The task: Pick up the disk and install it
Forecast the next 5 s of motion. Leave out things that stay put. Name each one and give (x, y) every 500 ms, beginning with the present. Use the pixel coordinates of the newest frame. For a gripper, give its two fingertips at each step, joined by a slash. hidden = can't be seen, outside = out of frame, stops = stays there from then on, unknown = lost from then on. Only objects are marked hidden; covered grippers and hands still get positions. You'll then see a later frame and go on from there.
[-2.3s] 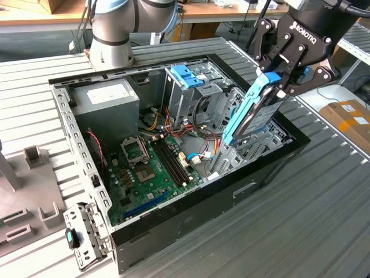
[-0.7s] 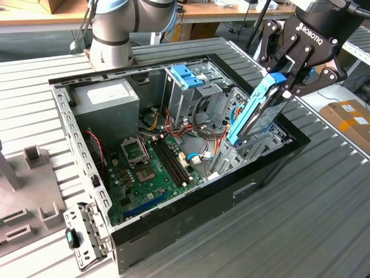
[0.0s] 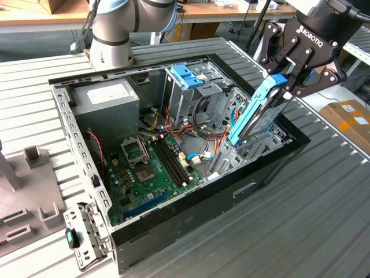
hard disk in blue caddy: (272, 106) (272, 106) (272, 106) (271, 107) (270, 108) (269, 109) (268, 110) (267, 111) (267, 112) stops
gripper: (265, 91)/(276, 102) (266, 92)/(276, 103) (265, 92)/(275, 103) (264, 93)/(274, 104) (263, 93)/(273, 104) (262, 94)/(272, 105) (261, 98)/(270, 108) (259, 100)/(269, 111) (259, 101)/(268, 111) (257, 103)/(267, 114) (257, 104)/(266, 115)

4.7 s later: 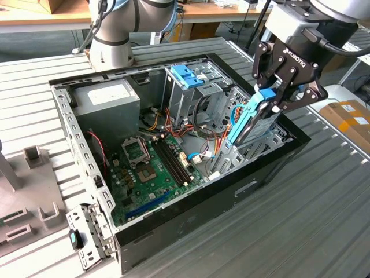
hard disk in blue caddy: (266, 114) (265, 114) (265, 115) (264, 116) (264, 117) (251, 134) (238, 152) stops
gripper: (257, 103)/(266, 114) (256, 105)/(265, 116) (255, 106)/(264, 117) (254, 108)/(263, 119) (254, 109)/(262, 120) (254, 109)/(262, 120) (252, 107)/(265, 122) (252, 106)/(265, 122) (254, 102)/(268, 118) (258, 106)/(264, 114) (263, 110)/(263, 110)

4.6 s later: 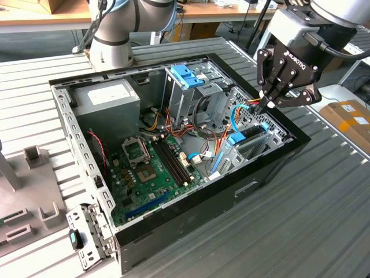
gripper: (259, 108)/(263, 112) (263, 110)/(263, 110) (264, 109)/(264, 109) (264, 109)/(264, 109) (264, 106)/(264, 106) (263, 103)/(263, 103) (262, 101)/(262, 101) (262, 99)/(262, 99) stops

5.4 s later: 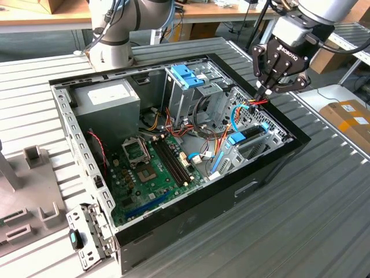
gripper: (259, 97)/(259, 97) (260, 97)/(260, 97) (264, 94)/(264, 94) (265, 95)/(265, 95) (266, 96)/(266, 96) (266, 96)/(266, 96) (266, 96)/(266, 96) (266, 97)/(266, 97) stops

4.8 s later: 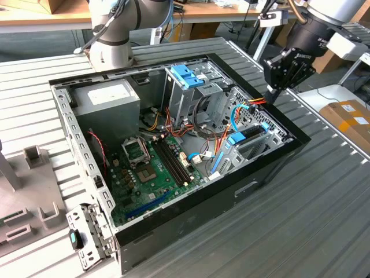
gripper: (268, 99)/(268, 99) (268, 98)/(268, 98) (265, 95)/(265, 95) (269, 94)/(269, 94) (270, 94)/(270, 94) (268, 94)/(272, 94) (265, 95)/(274, 94) (264, 96)/(273, 95) (262, 95)/(272, 94) (264, 96)/(273, 95) (264, 97)/(273, 97)

